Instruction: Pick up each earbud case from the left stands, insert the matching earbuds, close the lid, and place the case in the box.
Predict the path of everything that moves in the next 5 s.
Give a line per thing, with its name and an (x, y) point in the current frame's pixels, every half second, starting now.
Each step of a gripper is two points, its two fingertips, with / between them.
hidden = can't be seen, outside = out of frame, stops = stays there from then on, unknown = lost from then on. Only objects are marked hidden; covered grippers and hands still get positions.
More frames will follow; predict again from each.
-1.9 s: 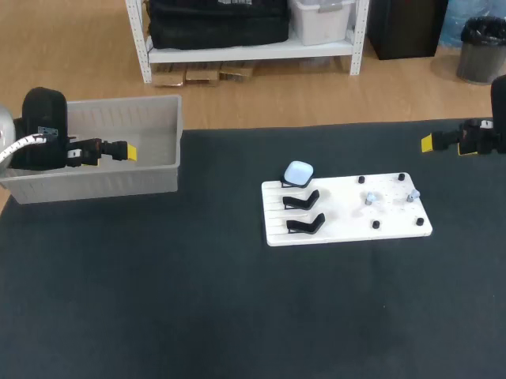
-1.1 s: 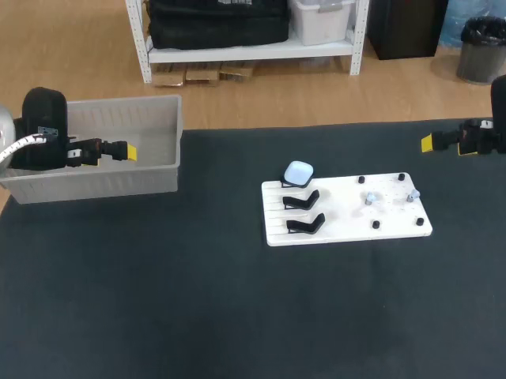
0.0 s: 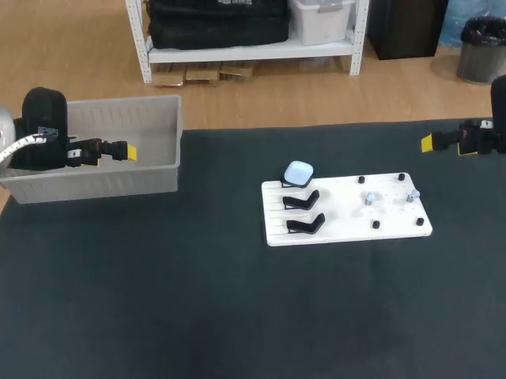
robot's left gripper: (97, 160)/(132, 155) (97, 160)/(132, 155) (97, 160)/(133, 156) (118, 147)/(149, 157) (164, 139)/(181, 164) (207, 139)/(214, 170) (235, 144)/(238, 173) (262, 156)/(262, 182) (271, 162)/(272, 181) (275, 167)/(275, 181) (280, 165)/(280, 181)

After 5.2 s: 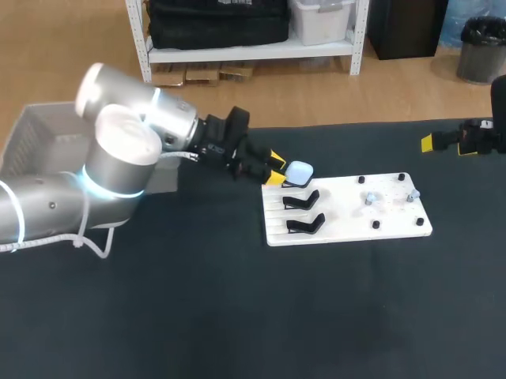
light blue earbud case: (299, 173) (299, 173) (299, 173) (299, 173) (299, 173) (299, 166) (290, 142) (281, 135) (282, 137) (288, 141) (296, 146)
robot's left gripper: (283, 166)/(283, 179) (290, 168)/(289, 181) (294, 170)/(295, 182) (295, 173)/(295, 183) (296, 173)/(296, 183) (294, 169)/(294, 176) (287, 140)/(287, 147) (277, 138)/(278, 145) (277, 138)/(278, 145) (286, 143)/(286, 151) (294, 148)/(294, 156)
robot's right gripper: (425, 149)/(459, 152) (425, 149)/(459, 152) (425, 149)/(459, 152) (425, 149)/(459, 152) (425, 149)/(459, 152) (425, 149)/(459, 152) (425, 149)/(459, 152) (425, 149)/(459, 152) (425, 149)/(459, 152) (425, 149)/(459, 152) (397, 158)/(430, 160)

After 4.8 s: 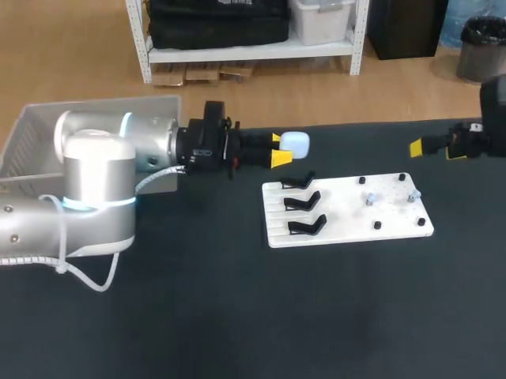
robot's right gripper: (414, 154)/(447, 156) (371, 159)/(403, 159) (333, 158)/(366, 153) (313, 160)/(346, 154) (304, 159)/(338, 155) (303, 157)/(337, 154) (303, 152)/(337, 150) (312, 135)/(346, 132) (373, 162)/(412, 155) (398, 189)/(431, 181) (407, 197)/(433, 188)

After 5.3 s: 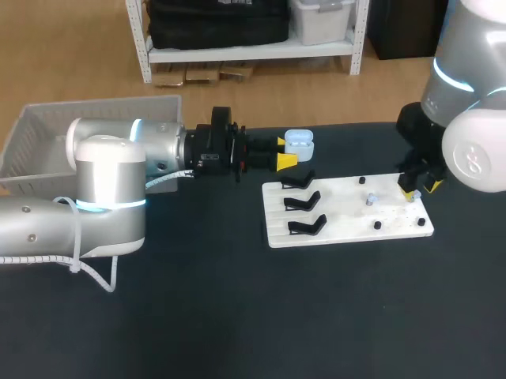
light blue earbud: (416, 195) (416, 195) (416, 195) (416, 195) (413, 187) (397, 165) (349, 141) (346, 139) (345, 141) (340, 141) (331, 139)
robot's right gripper: (409, 198)/(428, 191) (408, 200)/(426, 194) (411, 202)/(426, 197) (412, 202)/(423, 197) (414, 199)/(421, 196) (397, 170)/(406, 168) (348, 147)/(357, 144) (343, 144)/(352, 142) (343, 144)/(352, 142) (338, 144)/(347, 143) (329, 143)/(338, 142)

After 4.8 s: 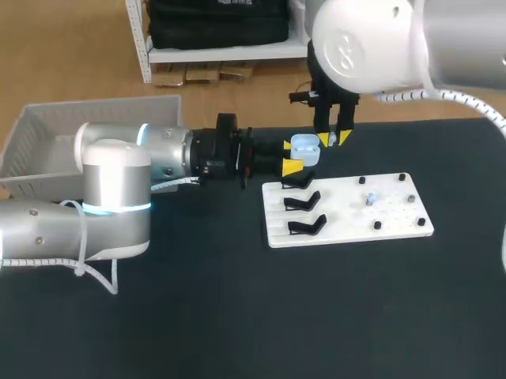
light blue earbud: (332, 139) (330, 139) (326, 142) (324, 139) (318, 135) (315, 138) (312, 140) (311, 142) (312, 143) (312, 145) (312, 148)
robot's right gripper: (330, 144)/(339, 143) (328, 143)/(337, 143) (325, 145)/(333, 147) (323, 142)/(332, 144) (318, 138)/(326, 142) (312, 143)/(320, 146) (309, 143)/(317, 146) (311, 144)/(319, 146) (311, 147)/(319, 149) (306, 148)/(322, 153) (316, 134)/(337, 139)

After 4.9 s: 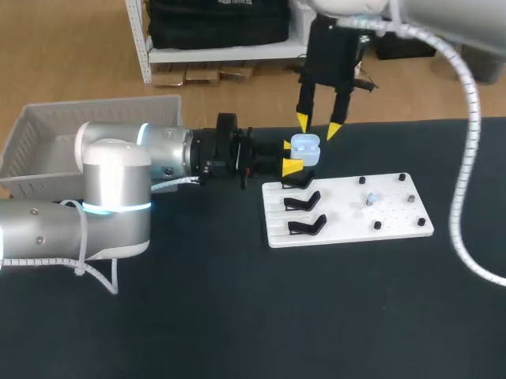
light blue earbud: (372, 198) (372, 198) (372, 198) (372, 198) (372, 198) (372, 198) (372, 198) (372, 198) (373, 198) (376, 193) (376, 178)
robot's right gripper: (311, 134)/(330, 139) (349, 159)/(374, 163) (364, 184)/(388, 190) (369, 197)/(391, 201) (368, 203)/(388, 205) (367, 201)/(385, 203) (369, 202)/(385, 204) (367, 202)/(382, 204) (370, 202)/(379, 203) (370, 199)/(378, 201) (372, 178)/(380, 179)

